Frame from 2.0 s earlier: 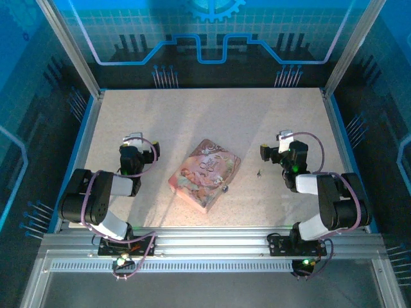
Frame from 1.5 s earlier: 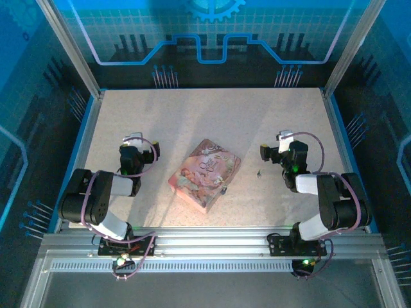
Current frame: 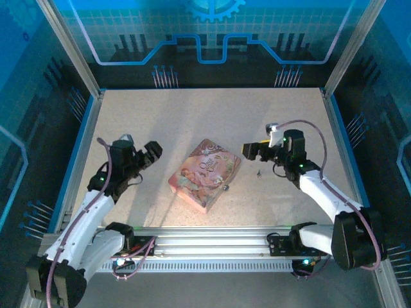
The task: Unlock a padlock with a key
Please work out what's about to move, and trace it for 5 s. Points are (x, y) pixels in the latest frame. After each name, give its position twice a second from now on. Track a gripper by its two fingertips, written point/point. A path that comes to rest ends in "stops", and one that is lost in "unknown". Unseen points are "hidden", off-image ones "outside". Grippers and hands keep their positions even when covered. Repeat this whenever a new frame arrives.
pink illustrated box: (205, 175) (205, 175) (205, 175) (205, 174) (204, 167) (203, 161) (203, 156) stops
small metal padlock: (225, 188) (225, 188) (225, 188) (223, 187) (214, 183) (204, 179) (199, 176) stops
robot's left gripper: (137, 158)/(155, 147) (155, 184)/(173, 172) (175, 188)/(190, 174) (176, 186)/(192, 172) (171, 167)/(187, 153) (171, 147)/(187, 135) (176, 134)/(193, 123) (168, 128)/(187, 118) (168, 144)/(187, 137) (180, 160)/(198, 153) (181, 160)/(199, 153)
robot's right gripper: (245, 142)/(262, 141) (229, 153)/(244, 151) (223, 155)/(238, 153) (225, 157)/(238, 155) (225, 161)/(238, 159) (220, 167)/(233, 165) (220, 168)/(234, 167) (238, 160)/(257, 159) (247, 167)/(267, 168) (254, 171)/(269, 175) (257, 170)/(267, 174)

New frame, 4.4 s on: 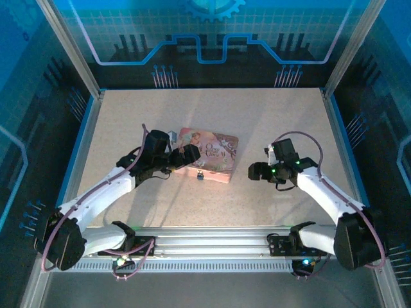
small silver key: hidden hidden hidden hidden hidden hidden (223, 156) (220, 156) (215, 156) stops
robot's left gripper: (179, 160)/(197, 153) (181, 160)/(199, 153) (181, 160)/(199, 153) (181, 159)/(199, 152) (180, 160)/(198, 153) (181, 160)/(198, 153) (197, 152)/(209, 147) (211, 150)/(218, 148) (211, 151)/(218, 148) (213, 150)/(215, 149) (214, 148)/(214, 148)
robot's right gripper: (253, 171)/(269, 175) (258, 170)/(268, 174) (256, 172)/(264, 175) (257, 172)/(263, 175) (259, 173)/(261, 174) (258, 166)/(258, 166) (235, 155)/(235, 155) (220, 156)/(221, 156) (218, 155)/(218, 155) (217, 155)/(218, 155) (218, 155)/(221, 152)

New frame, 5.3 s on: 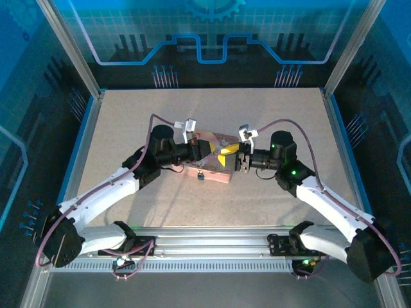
small silver key: (216, 155) (214, 154) (213, 153) (212, 153) (212, 153) (214, 153) (216, 152) (213, 149) (210, 149) (210, 151) (210, 153)
robot's left gripper: (213, 145)/(214, 145) (213, 143)/(214, 143) (213, 143)/(213, 143) (213, 143)/(213, 143) (211, 145)/(212, 145) (203, 146)/(210, 146) (181, 152)/(200, 154) (167, 164)/(187, 167) (165, 166)/(186, 169) (167, 167)/(187, 172) (178, 173)/(194, 176)
robot's right gripper: (219, 153)/(223, 148) (216, 153)/(219, 150) (214, 151)/(216, 149) (214, 151)/(215, 150) (215, 151)/(215, 151) (218, 152)/(218, 152) (221, 151)/(221, 151) (215, 146)/(215, 146) (212, 147)/(212, 147) (212, 149)/(213, 150) (214, 152)/(214, 152)

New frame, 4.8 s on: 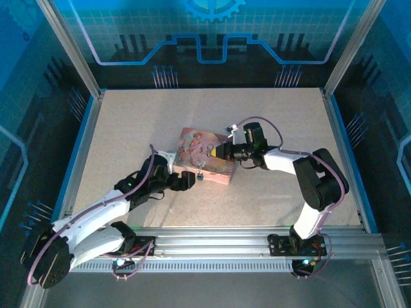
small silver key: (210, 152) (211, 153) (211, 153) (211, 153) (210, 153) (210, 153) (210, 153) (210, 154) (212, 159) (216, 173) (220, 186)
robot's left gripper: (175, 171)/(192, 174) (187, 174)/(200, 176) (192, 176)/(204, 177) (196, 176)/(207, 177) (199, 177)/(208, 178) (199, 176)/(207, 177) (200, 176)/(207, 177) (201, 176)/(206, 176) (200, 175)/(204, 175) (203, 174)/(207, 174) (205, 172)/(209, 171)
robot's right gripper: (213, 151)/(214, 151) (214, 152)/(215, 152) (214, 152)/(214, 152) (214, 152)/(214, 152) (214, 152)/(214, 152) (213, 152)/(214, 152) (213, 152)/(214, 152) (213, 152)/(213, 152) (217, 148)/(218, 148) (220, 169)/(221, 169) (221, 186)/(221, 185)

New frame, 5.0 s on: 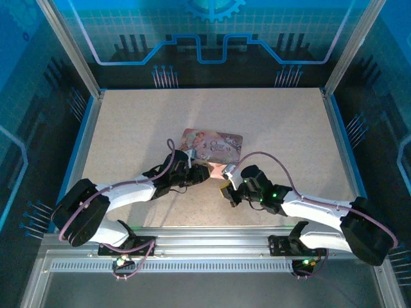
small silver key: (220, 186) (217, 183) (215, 179) (213, 177) (212, 176) (212, 175) (211, 175) (210, 174) (209, 173) stops
robot's right gripper: (221, 186)/(221, 185) (218, 182)/(218, 182) (217, 179)/(217, 179) (215, 176)/(215, 176) (215, 175)/(215, 175) (216, 173)/(216, 172) (214, 173)/(214, 173) (213, 172)/(213, 172) (212, 172)/(212, 171) stops

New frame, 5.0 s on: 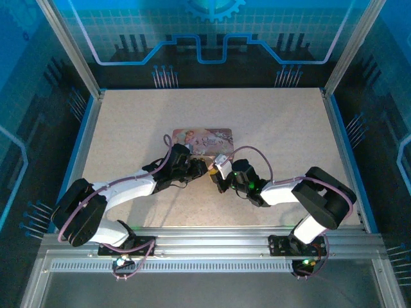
small silver key: (207, 171) (209, 173) (210, 174) (211, 175) (211, 174) (211, 174) (207, 172) (207, 171) (211, 175) (211, 178) (209, 181)
robot's left gripper: (203, 168)/(206, 167) (203, 169)/(207, 168) (204, 170)/(207, 169) (204, 171)/(207, 169) (204, 171)/(207, 170) (204, 172)/(207, 170) (204, 169)/(207, 168) (204, 169)/(207, 167) (206, 173)/(211, 171) (205, 178)/(212, 175) (193, 177)/(202, 172)
robot's right gripper: (211, 169)/(211, 169) (212, 170)/(213, 170) (213, 172)/(213, 172) (213, 172)/(213, 172) (213, 172)/(213, 172) (213, 172)/(213, 172) (210, 168)/(210, 168) (210, 168)/(210, 168) (212, 173)/(213, 173) (213, 177)/(213, 177) (211, 180)/(211, 179)

